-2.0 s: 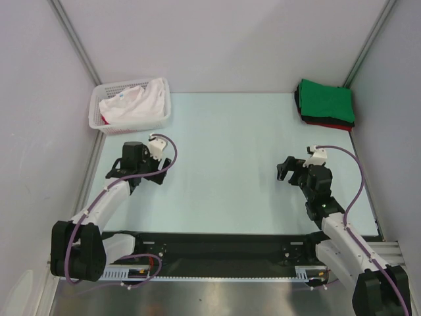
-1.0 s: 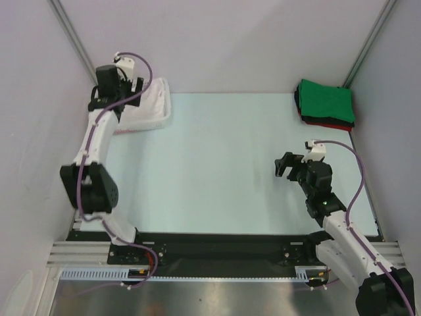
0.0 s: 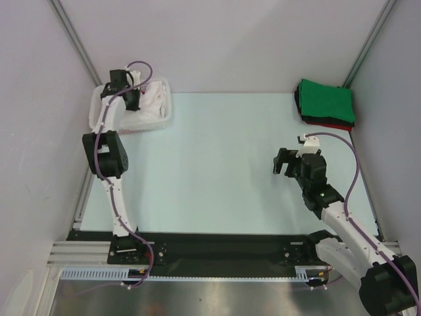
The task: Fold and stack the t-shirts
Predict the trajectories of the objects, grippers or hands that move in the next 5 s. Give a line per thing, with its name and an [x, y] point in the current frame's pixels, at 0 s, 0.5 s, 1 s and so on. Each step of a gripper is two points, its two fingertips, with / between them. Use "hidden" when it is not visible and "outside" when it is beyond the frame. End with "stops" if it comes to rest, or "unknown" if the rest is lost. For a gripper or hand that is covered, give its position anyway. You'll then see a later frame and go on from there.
white t-shirt: [136, 104] [134, 91] [168, 175] [188, 183] [188, 183] [188, 183] [191, 182] [191, 182] [209, 180] [222, 182] [241, 144]
robot's left gripper: [138, 108]/[138, 108] [127, 75]/[127, 75] [164, 133]/[164, 133] [202, 142]/[206, 148] [153, 129]/[168, 137] [139, 153]/[156, 161] [143, 159]/[159, 168] [155, 169]/[169, 181] [186, 183]/[193, 199] [204, 195]/[205, 198] [173, 127]/[173, 127]
robot's right gripper: [275, 159]/[297, 159] [269, 146]/[291, 145] [258, 149]/[277, 146] [244, 166]/[263, 165] [215, 172]/[228, 170] [196, 170]/[199, 170] [211, 165]/[214, 165] [209, 171]/[209, 171] [249, 156]/[249, 156] [273, 163]/[273, 163] [293, 113]/[293, 113]

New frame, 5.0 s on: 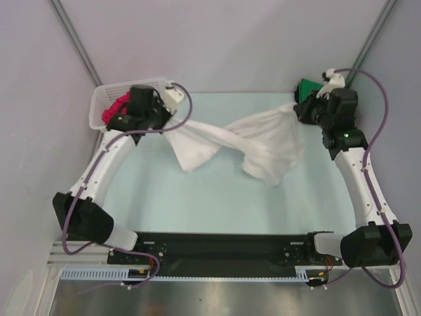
white t-shirt: [242, 142] [228, 137] [240, 167] [240, 172] [236, 172] [235, 172] [230, 170] [235, 166] [242, 163] [234, 164] [233, 157]
robot's left gripper: [168, 120]/[168, 120] [152, 143]/[152, 143] [146, 137]/[146, 137] [168, 154]/[168, 154] [169, 159]/[169, 159] [169, 159]/[169, 159] [161, 154]/[161, 154] [127, 135]/[127, 135] [121, 127]/[121, 127] [159, 118]/[159, 118] [170, 109]/[172, 110]
robot's right gripper: [295, 107]/[295, 107] [297, 116]/[297, 116] [306, 116]/[306, 116] [280, 122]/[289, 126] [267, 176]/[280, 179] [263, 200]/[273, 204] [273, 178]/[273, 178] [332, 138]/[332, 138] [325, 109]/[325, 109] [293, 97]/[293, 97] [282, 95]/[282, 95]

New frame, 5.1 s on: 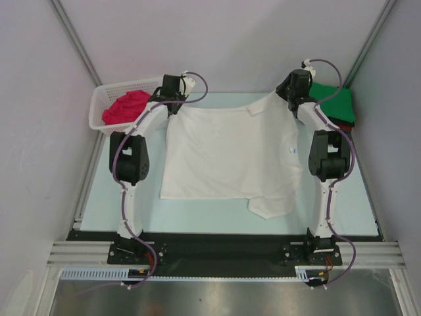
white t-shirt: [234, 154] [234, 158] [234, 158] [234, 158] [234, 158] [233, 152] [233, 144] stops
robot's left gripper: [168, 103]/[174, 107] [167, 111]/[181, 124] [161, 178]/[166, 193] [159, 190]/[163, 202] [164, 196]/[164, 196] [163, 174]/[163, 174] [166, 153]/[166, 153] [163, 156]/[163, 156] [159, 148]/[166, 157] [168, 159]/[173, 169] [167, 168]/[167, 168]
robot's right gripper: [279, 88]/[281, 90] [282, 101]/[297, 111] [284, 178]/[300, 188] [279, 200]/[294, 211] [287, 210]/[287, 210] [292, 180]/[292, 180] [286, 153]/[286, 153] [284, 148]/[284, 148] [283, 144]/[293, 147] [294, 166]/[304, 171] [297, 170]/[298, 171]

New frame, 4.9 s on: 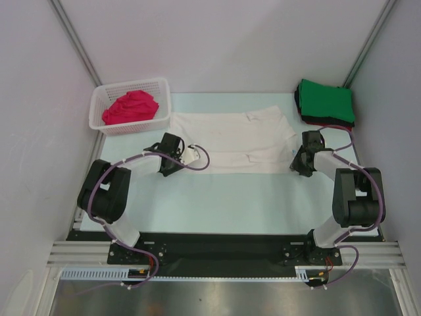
white t-shirt: [232, 142] [233, 153] [230, 170] [228, 174] stops
robot's left gripper: [166, 165]/[168, 171] [164, 174]/[164, 174] [153, 193]/[157, 203] [152, 138]/[160, 145] [160, 134]/[167, 140] [162, 136]/[167, 142] [162, 136]/[167, 142] [162, 136]/[167, 142] [161, 136]/[166, 141] [161, 134]/[167, 140] [165, 133]/[171, 139]
robot's right gripper: [294, 170]/[300, 173] [300, 186]/[300, 186] [297, 204]/[301, 211] [299, 149]/[306, 156] [285, 139]/[291, 142] [280, 141]/[285, 143] [277, 138]/[284, 140] [279, 138]/[282, 138] [279, 138]/[282, 139] [281, 138]/[281, 138] [281, 133]/[281, 133]

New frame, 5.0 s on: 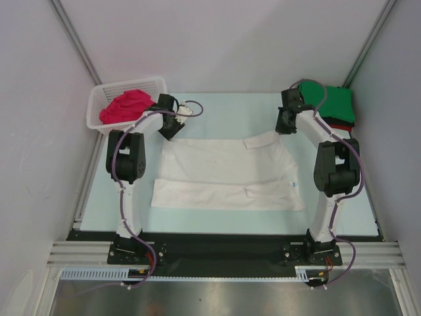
white t-shirt: [228, 174] [228, 175] [228, 178] [228, 185] [228, 186] [228, 185] stops
robot's left gripper: [166, 134]/[170, 139] [170, 140]/[170, 140] [160, 145]/[160, 145] [159, 165]/[159, 165] [160, 166]/[161, 167] [149, 153]/[156, 163] [156, 152]/[165, 158] [163, 157]/[163, 157] [158, 154]/[163, 157] [160, 156]/[164, 159] [163, 158]/[163, 158]
robot's right gripper: [281, 133]/[281, 133] [284, 128]/[284, 128] [294, 150]/[294, 150] [291, 180]/[291, 180] [287, 193]/[292, 196] [284, 165]/[289, 168] [282, 163]/[282, 163] [294, 171]/[294, 171] [290, 161]/[297, 166] [288, 159]/[288, 159] [295, 156]/[295, 156]

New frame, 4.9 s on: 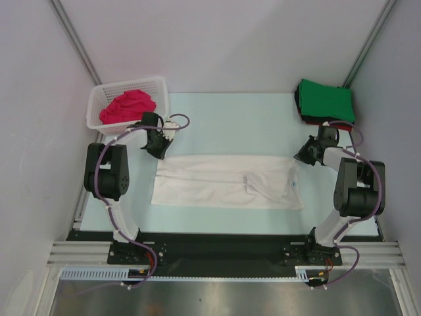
white t-shirt: [227, 182] [227, 182] [227, 182] [226, 176] [226, 167] [231, 161] stops
robot's left gripper: [163, 158]/[163, 158] [154, 152]/[162, 157] [158, 154]/[161, 156] [160, 162]/[160, 162] [168, 180]/[168, 180] [202, 206]/[202, 206] [203, 208]/[202, 218] [191, 195]/[192, 208] [202, 206]/[197, 218] [203, 211]/[201, 215] [201, 194]/[201, 194]
robot's right gripper: [295, 157]/[295, 157] [299, 153]/[308, 159] [294, 196]/[300, 204] [295, 183]/[295, 183] [280, 132]/[280, 132] [254, 108]/[255, 108] [251, 101]/[259, 105] [267, 101]/[278, 106] [257, 202]/[268, 204] [249, 217]/[257, 219] [254, 202]/[254, 202]

